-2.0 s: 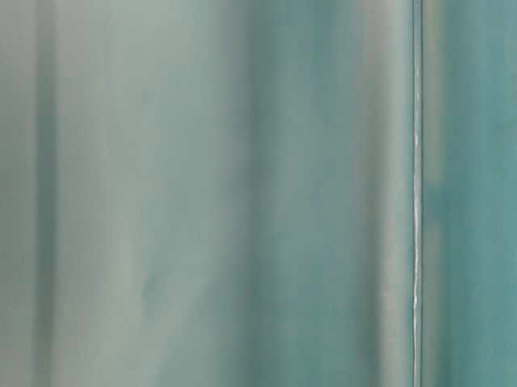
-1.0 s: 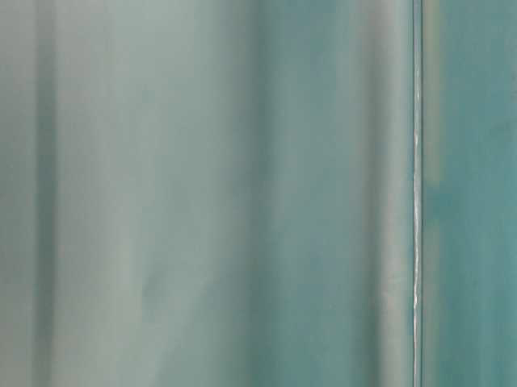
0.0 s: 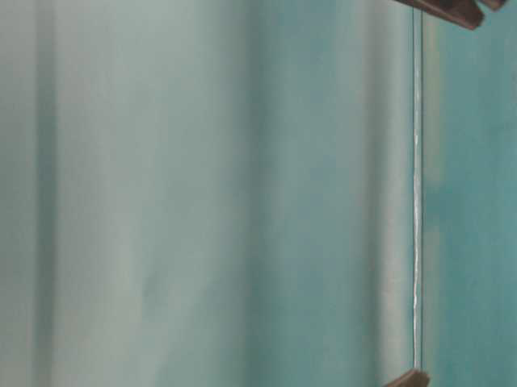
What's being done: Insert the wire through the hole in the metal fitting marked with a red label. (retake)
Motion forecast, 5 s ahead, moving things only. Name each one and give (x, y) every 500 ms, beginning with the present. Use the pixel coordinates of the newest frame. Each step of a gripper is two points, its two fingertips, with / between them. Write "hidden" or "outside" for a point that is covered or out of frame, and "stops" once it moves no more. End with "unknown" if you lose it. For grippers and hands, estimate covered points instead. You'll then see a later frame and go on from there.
thin white wire: hidden hidden hidden hidden hidden hidden hidden hidden (443, 75) (464, 58) (484, 40)
left gripper: (422, 373)/(451, 385) (451, 351)/(483, 379) (451, 351)/(483, 379) (451, 350)/(483, 379) (450, 350)/(484, 378) (450, 350)/(484, 378) (437, 349)/(468, 377) (423, 347)/(452, 376) (409, 344)/(432, 370) (447, 336)/(463, 353) (485, 328)/(495, 336)
right gripper: (476, 25)/(499, 6) outside outside outside outside outside outside outside (439, 67)/(449, 60) (460, 43)/(469, 37) (481, 19)/(489, 15)

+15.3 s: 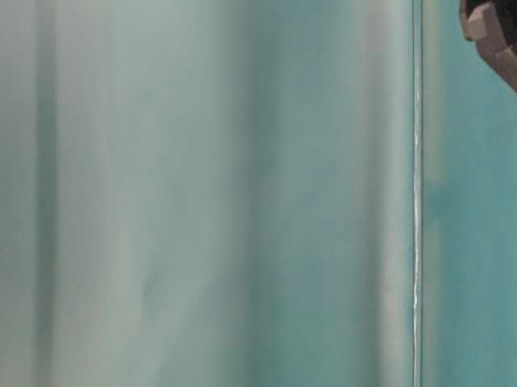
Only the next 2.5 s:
right gripper: outside outside outside outside (500, 114)/(515, 111) (488, 113)/(515, 111)

